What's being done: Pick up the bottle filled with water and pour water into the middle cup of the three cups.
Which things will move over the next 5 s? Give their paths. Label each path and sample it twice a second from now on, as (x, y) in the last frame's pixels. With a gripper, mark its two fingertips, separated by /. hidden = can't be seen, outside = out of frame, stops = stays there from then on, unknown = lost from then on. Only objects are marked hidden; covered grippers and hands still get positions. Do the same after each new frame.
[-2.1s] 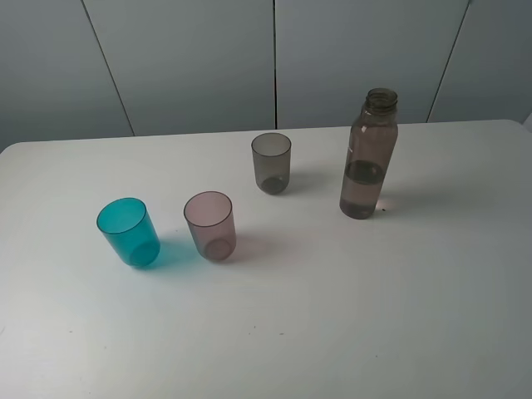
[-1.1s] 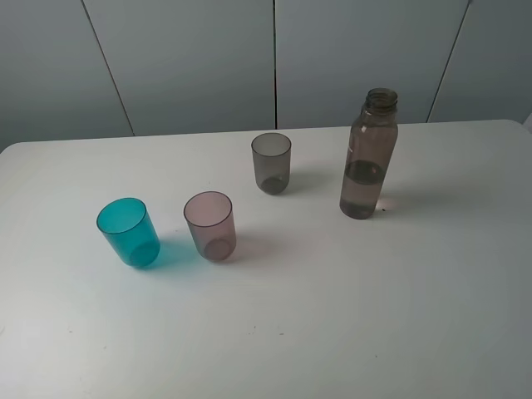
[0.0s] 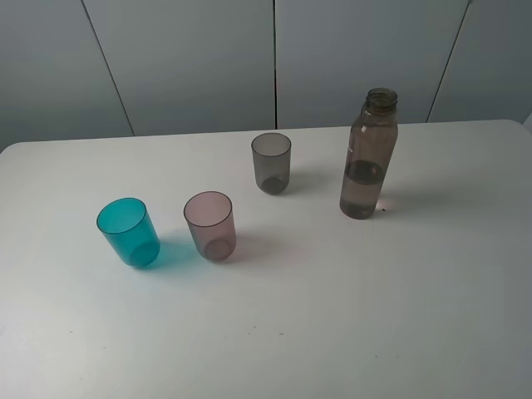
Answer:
black robot gripper: outside outside outside (444, 133)/(467, 115) (367, 195)/(400, 176) (347, 200)/(389, 186) (342, 190)/(387, 180) (338, 181)/(387, 171) (335, 172)/(386, 163) (332, 165)/(385, 156) (332, 165)/(385, 156)

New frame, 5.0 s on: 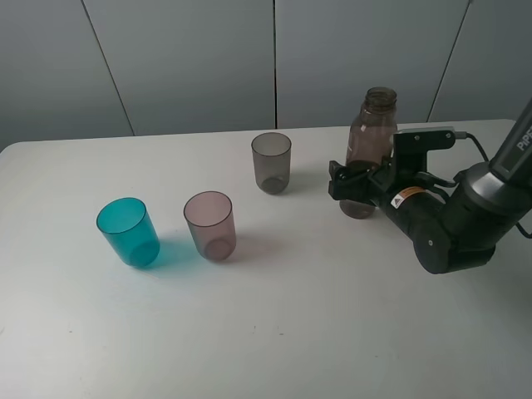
translucent brown bottle: (368, 155) (367, 154) (369, 153) (370, 127) (335, 114) (278, 116) (272, 113) (290, 112) (292, 129) (282, 153) (280, 156)
black robot gripper: (332, 165)/(385, 156) (333, 159)/(387, 153) (337, 160)/(384, 155) (336, 140)/(383, 136) (304, 135)/(352, 122) (259, 146)/(303, 120) (256, 146)/(299, 115) (277, 145)/(314, 112) (284, 160)/(308, 118) (281, 180)/(293, 135) (283, 182)/(287, 135)

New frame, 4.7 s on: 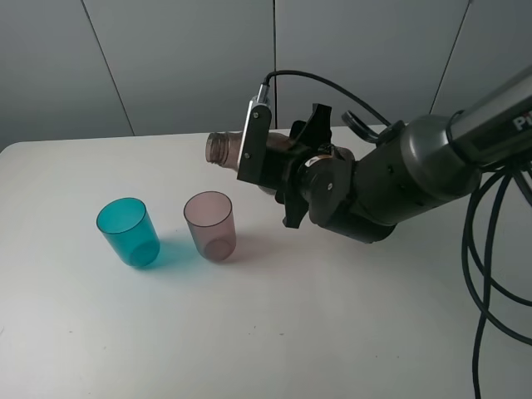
translucent brown bottle: (280, 156) (280, 156) (279, 156) (279, 156) (280, 155) (281, 155) (278, 154) (276, 152) (278, 148) (279, 145) (277, 142)
black robot gripper: (281, 183)/(288, 136) (284, 181)/(286, 134) (286, 180)/(283, 133) (288, 178)/(280, 131) (289, 176)/(280, 130) (290, 176)/(279, 130) (289, 174)/(275, 129) (289, 171)/(273, 127) (290, 168)/(273, 123) (291, 164)/(273, 119) (291, 160)/(272, 116)

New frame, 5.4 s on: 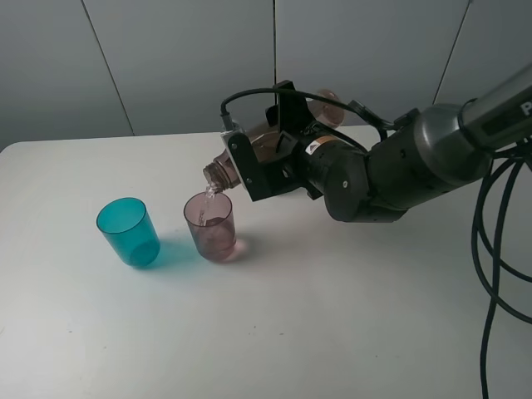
translucent brown bottle: (275, 140) (275, 135) (271, 132) (267, 129) (262, 128) (259, 127) (256, 125) (252, 121) (263, 99) (316, 66) (382, 74)
black robot gripper: (290, 158)/(269, 115) (291, 154)/(269, 110) (288, 149)/(265, 108) (286, 145)/(260, 106) (281, 145)/(254, 106) (279, 143)/(251, 105) (275, 143)/(249, 100) (268, 142)/(251, 93) (265, 126)/(278, 82) (289, 98)/(344, 74) (343, 98)/(398, 89)

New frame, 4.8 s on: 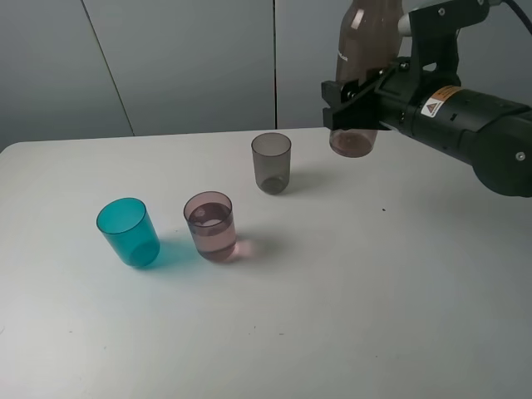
translucent brown bottle: (367, 63) (403, 91) (391, 121) (384, 128) (382, 134) (382, 137) stops
black robot gripper: (327, 90)/(384, 79) (366, 110)/(416, 105) (361, 135)/(407, 130) (355, 141)/(399, 136) (353, 146)/(398, 141) (345, 148)/(402, 141) (353, 156)/(409, 141) (399, 108)/(438, 92) outside outside outside

